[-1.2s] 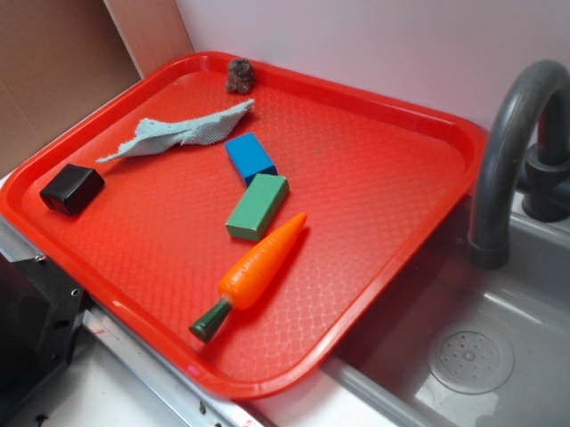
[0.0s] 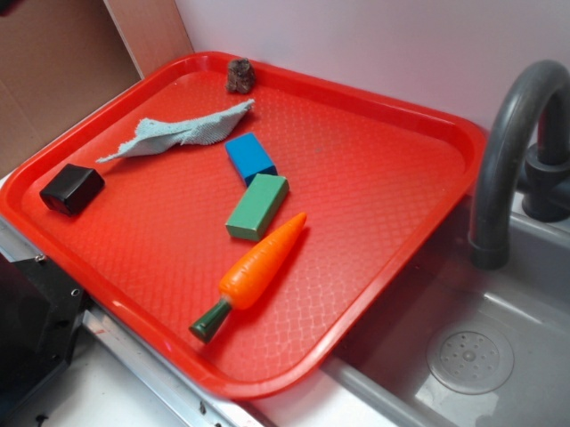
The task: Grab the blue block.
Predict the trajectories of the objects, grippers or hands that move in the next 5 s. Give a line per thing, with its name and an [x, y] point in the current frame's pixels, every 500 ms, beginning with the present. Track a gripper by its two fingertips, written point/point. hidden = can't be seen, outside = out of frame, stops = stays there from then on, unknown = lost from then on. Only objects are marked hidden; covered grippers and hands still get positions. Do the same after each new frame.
blue block: [250, 159] [250, 159] [250, 159] [250, 159] [250, 159] [250, 159] [250, 159] [248, 160] [224, 141] [169, 93] [135, 63]
robot's right gripper: outside [51, 67]/[120, 18] [120, 86]/[184, 43] [177, 116]/[240, 75] [213, 159]/[274, 124] [220, 159]/[278, 124] [221, 157]/[278, 125] [219, 174]/[277, 144] [228, 167]/[270, 143] [173, 124]/[214, 96] [102, 34]/[147, 8]

